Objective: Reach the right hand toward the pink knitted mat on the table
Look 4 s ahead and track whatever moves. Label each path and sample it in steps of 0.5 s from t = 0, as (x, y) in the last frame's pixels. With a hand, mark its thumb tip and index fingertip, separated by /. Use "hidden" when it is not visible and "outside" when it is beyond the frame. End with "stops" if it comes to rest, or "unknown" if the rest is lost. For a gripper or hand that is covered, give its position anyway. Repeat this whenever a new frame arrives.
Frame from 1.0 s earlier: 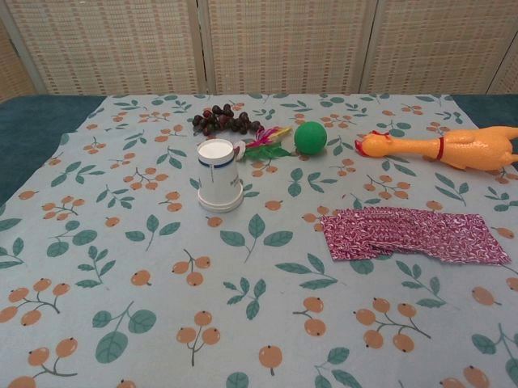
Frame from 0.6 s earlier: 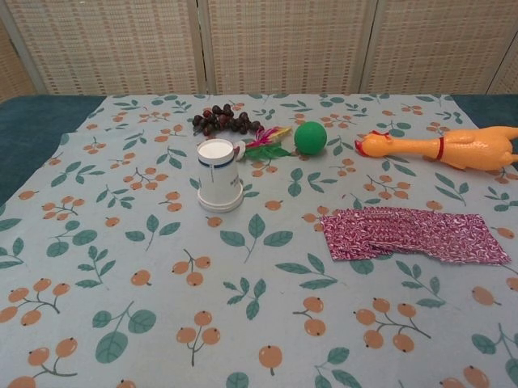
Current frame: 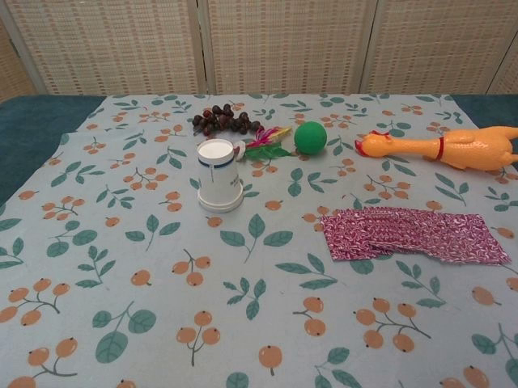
robot hand with orange fingertips: outside (474, 213)/(516, 202) (458, 227)/(516, 212) (474, 233)/(516, 220) (490, 238)/(516, 226) outside outside (469, 234)/(516, 212) (479, 229)/(516, 208)

